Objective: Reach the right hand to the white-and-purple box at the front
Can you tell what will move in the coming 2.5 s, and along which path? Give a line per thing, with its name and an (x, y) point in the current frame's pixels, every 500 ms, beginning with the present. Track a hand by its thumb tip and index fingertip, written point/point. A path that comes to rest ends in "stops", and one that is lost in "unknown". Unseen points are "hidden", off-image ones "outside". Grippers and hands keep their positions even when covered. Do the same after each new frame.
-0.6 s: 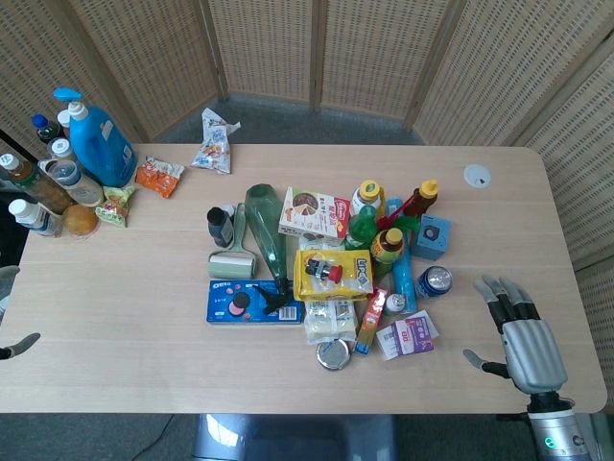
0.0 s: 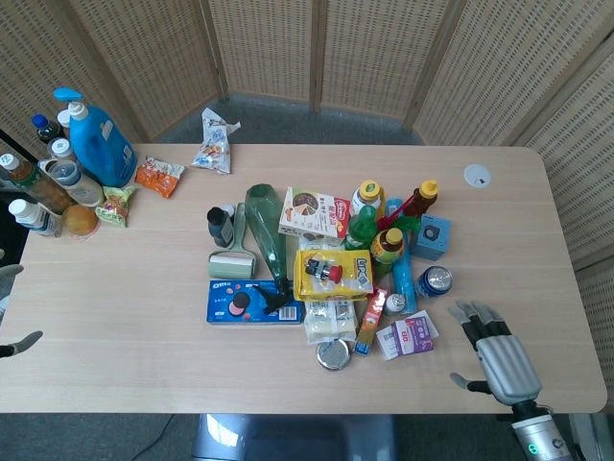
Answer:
white-and-purple box: (413, 336) (413, 336) (413, 336) (413, 337) (415, 344) (438, 336)
right robot hand: (451, 375)/(449, 308) (432, 371)/(426, 306) (422, 373)/(415, 309) (411, 366)/(407, 304) (406, 362)/(407, 325) (428, 354)/(430, 315)

